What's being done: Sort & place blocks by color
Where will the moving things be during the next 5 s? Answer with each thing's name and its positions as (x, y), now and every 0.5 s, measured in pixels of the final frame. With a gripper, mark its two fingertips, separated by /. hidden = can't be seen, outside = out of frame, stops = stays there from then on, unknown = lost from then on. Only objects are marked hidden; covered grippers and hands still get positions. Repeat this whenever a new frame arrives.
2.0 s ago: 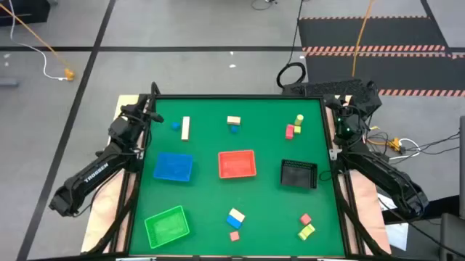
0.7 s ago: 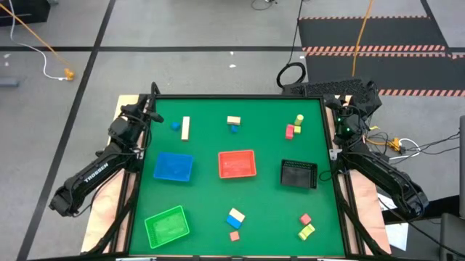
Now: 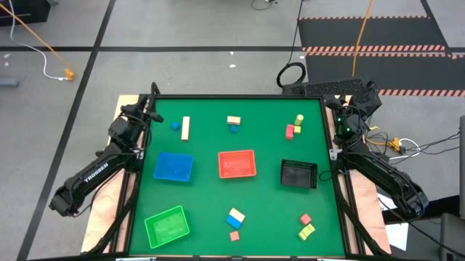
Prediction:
robot's left gripper: (148, 96)/(155, 97) (148, 96)/(155, 97) (148, 96)/(155, 97) (148, 96)/(155, 97) (148, 96)/(155, 97) (148, 96)/(155, 97) (148, 96)/(155, 97) (149, 94)/(155, 96) (160, 95)/(165, 99) (173, 109)/(178, 111) (178, 118)/(183, 120)

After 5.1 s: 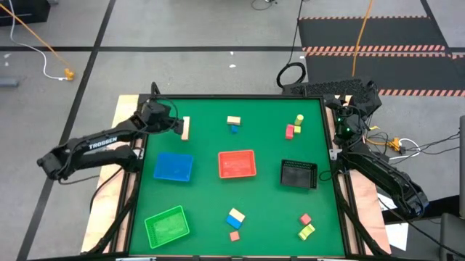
long wooden block: (185, 128) (185, 128) (185, 128) (185, 128) (185, 128) (187, 128) (202, 129) (217, 129) (227, 140) (230, 156) (237, 168)
robot's left gripper: (178, 119)/(184, 121) (183, 118)/(189, 120) (182, 119)/(189, 121) (183, 123)/(190, 125) (183, 125)/(190, 127) (185, 124)/(190, 126) (201, 118)/(205, 121) (220, 121)/(222, 126) (229, 140)/(230, 146) (233, 152)/(233, 159) (239, 156)/(239, 161)

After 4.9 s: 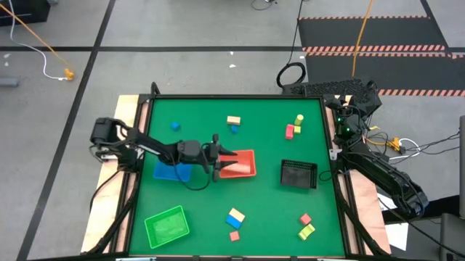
robot's left gripper: (238, 155)/(238, 162) (239, 153)/(240, 156) (236, 141)/(239, 150) (230, 132)/(233, 139) (219, 118)/(222, 124) (218, 119)/(221, 124) (219, 118)/(222, 123) (218, 114)/(221, 120) (216, 108)/(219, 113) stops
robot's right gripper: (343, 94)/(350, 98) (343, 94)/(350, 98) (343, 94)/(350, 98) (343, 94)/(350, 98) (329, 96)/(337, 99) (295, 116)/(298, 116) (303, 105)/(304, 104) (301, 109)/(308, 106) (298, 119)/(306, 117) (296, 117)/(304, 115) (296, 117)/(300, 116)

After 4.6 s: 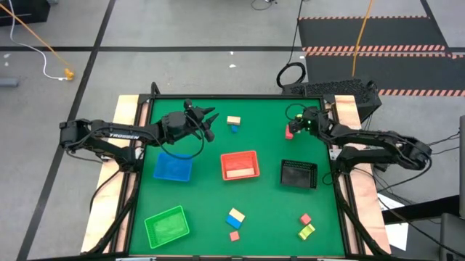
yellow cylinder block: (299, 120) (289, 122) (279, 125) (278, 138) (291, 167) (296, 173) (286, 173) (290, 171) (290, 169) (292, 165) (292, 170)
robot's right gripper: (295, 116)/(303, 114) (295, 117)/(300, 116) (283, 114)/(286, 113) (273, 132)/(275, 129) (289, 164)/(291, 162) (294, 171)/(299, 165) (291, 173)/(295, 166) (287, 143)/(292, 134) (288, 139)/(294, 131) (284, 138)/(290, 130) (284, 127)/(292, 123)

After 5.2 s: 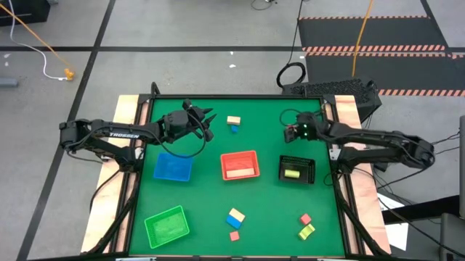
red arch block: (290, 131) (290, 131) (289, 131) (289, 130) (289, 131) (288, 131) (288, 131) (281, 127) (272, 121) (262, 116) (253, 116)
robot's left gripper: (214, 109)/(217, 114) (213, 109)/(217, 114) (213, 109)/(217, 114) (213, 110)/(217, 115) (213, 110)/(217, 115) (213, 110)/(216, 115) (213, 110)/(216, 115) (214, 110)/(217, 115) (216, 111)/(218, 117) (218, 106)/(221, 112) (226, 115)/(228, 121)
robot's right gripper: (285, 131)/(293, 128) (283, 138)/(291, 136) (288, 134)/(293, 133) (288, 133)/(296, 130) (288, 131)/(294, 126) (285, 131)/(289, 127) (286, 129)/(287, 129) (279, 125)/(280, 124) (264, 121)/(265, 120) (263, 117)/(263, 116) (256, 121)/(256, 120)

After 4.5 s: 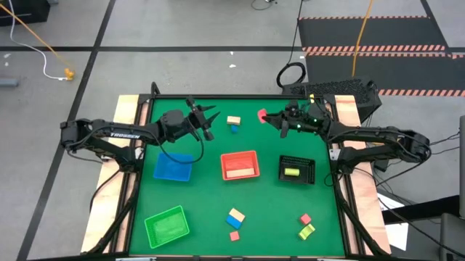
red arch block: (262, 116) (253, 116) (243, 117) (234, 117) (232, 122) (232, 124) (229, 126) (221, 138) (195, 183) (178, 214) (174, 226)
robot's left gripper: (218, 106)/(221, 112) (226, 115)/(228, 121) (227, 117)/(231, 131) (229, 115)/(233, 130) (231, 113)/(236, 127) (234, 122)/(236, 129) (227, 110)/(230, 117) (229, 137)/(231, 143) (203, 183)/(204, 187) (174, 220)/(177, 224) (168, 226)/(173, 231)
robot's right gripper: (263, 117)/(263, 116) (256, 121)/(256, 120) (250, 121)/(249, 120) (236, 118)/(236, 118) (233, 123)/(233, 122) (233, 124)/(233, 122) (240, 119)/(238, 115) (238, 135)/(237, 131) (234, 150)/(233, 145) (240, 148)/(243, 141) (275, 129)/(281, 122)

